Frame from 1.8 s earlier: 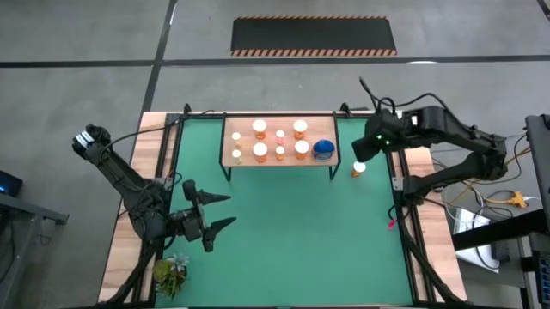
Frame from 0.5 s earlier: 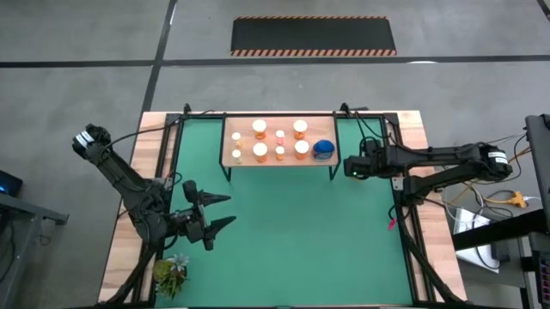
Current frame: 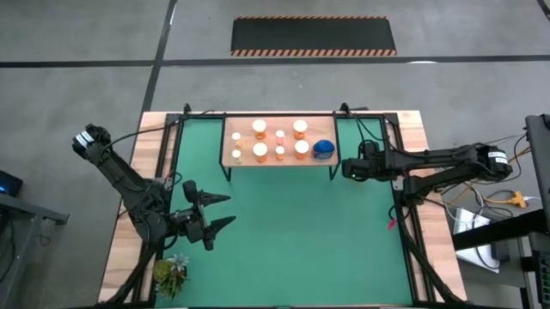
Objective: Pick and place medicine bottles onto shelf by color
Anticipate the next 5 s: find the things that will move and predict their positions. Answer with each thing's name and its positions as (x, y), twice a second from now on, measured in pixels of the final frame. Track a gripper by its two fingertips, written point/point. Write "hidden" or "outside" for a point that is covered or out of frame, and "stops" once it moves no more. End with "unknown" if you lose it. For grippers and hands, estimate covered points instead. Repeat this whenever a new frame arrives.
orange medicine bottle with white cap: hidden hidden hidden hidden hidden (357, 122) (334, 115) (315, 109) (308, 108) (302, 106) (307, 107)
robot's right gripper: (353, 164)/(367, 162) (353, 165)/(367, 165) (352, 166)/(364, 166) (352, 165)/(363, 165) (356, 144)/(368, 142) (353, 123)/(364, 119) (333, 120)/(342, 113) (303, 104)/(311, 95) (292, 107)/(299, 99) (293, 113)/(300, 105) (299, 113)/(307, 105)

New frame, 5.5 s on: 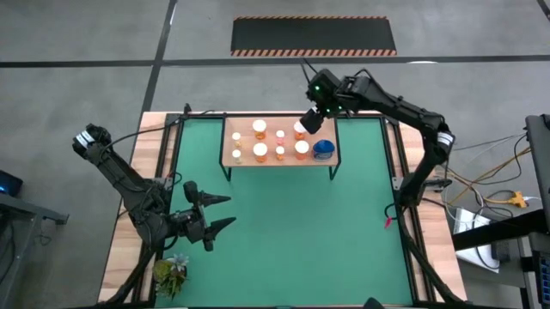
orange medicine bottle with white cap: (315, 112) (313, 116) (314, 112) (314, 114) (311, 116) (306, 116) (301, 114) stops
robot's right gripper: (309, 117)/(316, 109) (306, 119)/(314, 112) (305, 115)/(315, 106) (313, 115)/(317, 111) (311, 116)/(311, 116) (306, 114)/(306, 114) (299, 114)/(299, 114) (297, 114)/(297, 114) (298, 113)/(298, 113) (303, 117)/(303, 117) (306, 130)/(306, 130)

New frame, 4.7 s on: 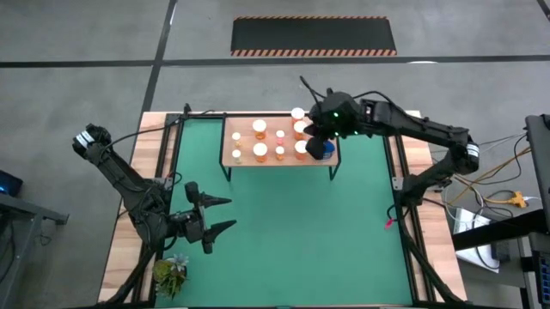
robot's left gripper: (232, 202)/(236, 220) (234, 192)/(240, 210) (229, 158)/(238, 175) stops
robot's right gripper: (304, 129)/(304, 129) (307, 126)/(307, 126) (307, 109)/(307, 109) (300, 121)/(300, 121) (301, 126)/(301, 126) (299, 125)/(299, 125) (297, 126)/(297, 126) (299, 130)/(299, 130) (297, 129)/(297, 129) (296, 125)/(296, 125) (294, 113)/(294, 113)

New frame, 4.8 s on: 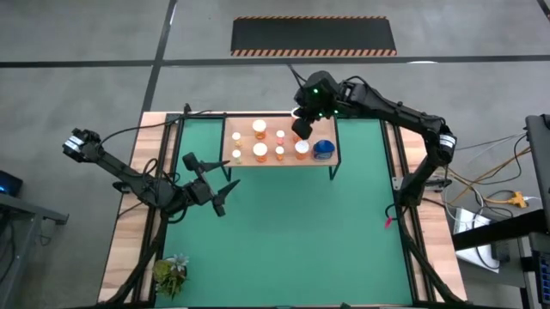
robot's left gripper: (230, 162)/(239, 178) (230, 162)/(239, 178) (230, 162)/(239, 178) (230, 161)/(239, 178) (230, 162)/(239, 178) (230, 162)/(239, 178) (230, 162)/(239, 178) (230, 162)/(239, 178) (223, 193)/(228, 211) (222, 203)/(223, 212) (215, 194)/(215, 195)
robot's right gripper: (294, 114)/(294, 114) (295, 112)/(295, 112) (296, 111)/(296, 111) (302, 133)/(302, 133) (302, 142)/(302, 142) (302, 144)/(302, 144) (301, 143)/(301, 143) (298, 143)/(298, 143) (299, 186)/(299, 186) (316, 193)/(316, 193) (332, 192)/(332, 192)

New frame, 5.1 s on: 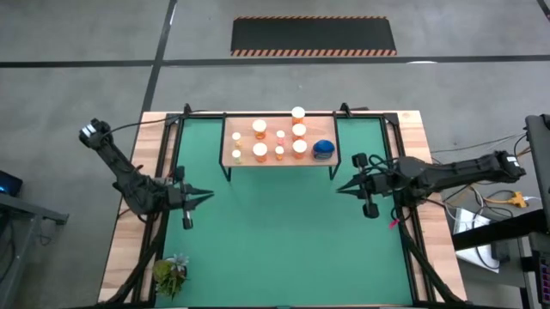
robot's right gripper: (336, 191)/(336, 191) (350, 188)/(350, 188) (359, 172)/(359, 172) (351, 177)/(351, 177) stops

